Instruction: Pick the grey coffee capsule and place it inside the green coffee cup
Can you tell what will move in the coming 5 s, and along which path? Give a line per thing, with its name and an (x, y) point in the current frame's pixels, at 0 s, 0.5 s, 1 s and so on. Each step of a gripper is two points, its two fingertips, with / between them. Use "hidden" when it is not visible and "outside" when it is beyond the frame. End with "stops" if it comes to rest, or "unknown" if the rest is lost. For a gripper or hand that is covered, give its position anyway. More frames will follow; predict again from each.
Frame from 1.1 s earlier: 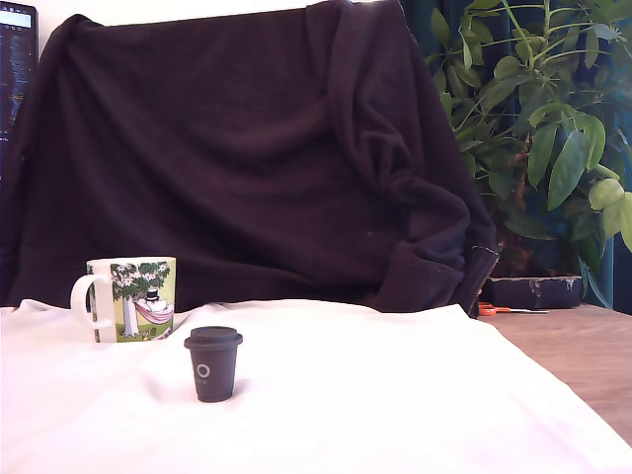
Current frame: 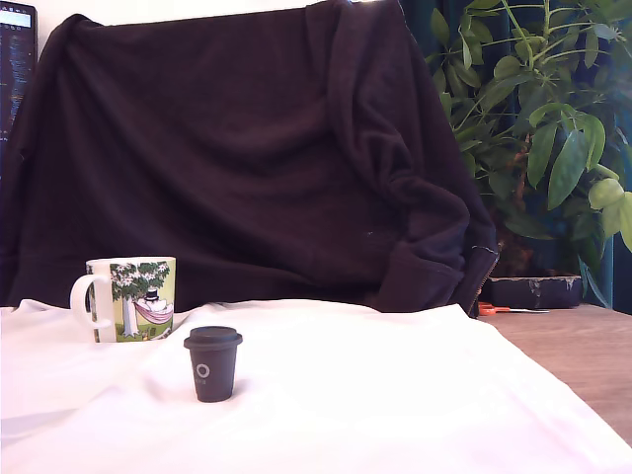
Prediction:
grey coffee capsule: (213, 362) (213, 362) (213, 362) (213, 362) (213, 362) (214, 364) (216, 367) (219, 240) (165, 207) hidden hidden
gripper: outside (55, 163)/(56, 163) (106, 239)/(117, 236) (129, 318)/(156, 320) (197, 360)/(227, 365) (244, 381)/(270, 387) (254, 385)/(265, 388) (247, 245)/(259, 245) (187, 221)/(199, 217) (140, 229)/(155, 225) (128, 244)/(154, 237)

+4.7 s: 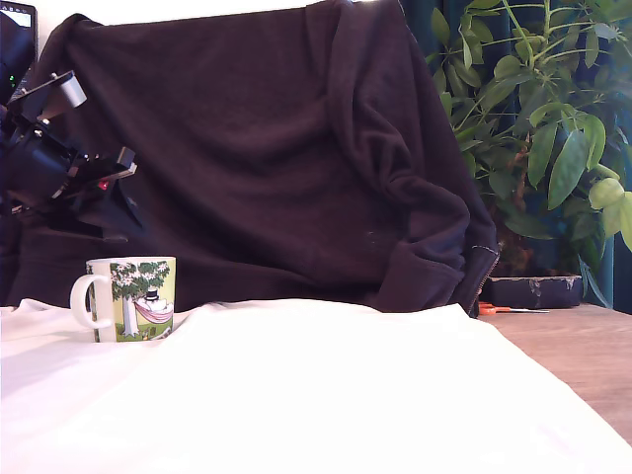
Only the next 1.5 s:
gripper: (135, 240)/(150, 235) (123, 245)/(160, 236) (103, 135)/(118, 131) (40, 98)/(41, 97)

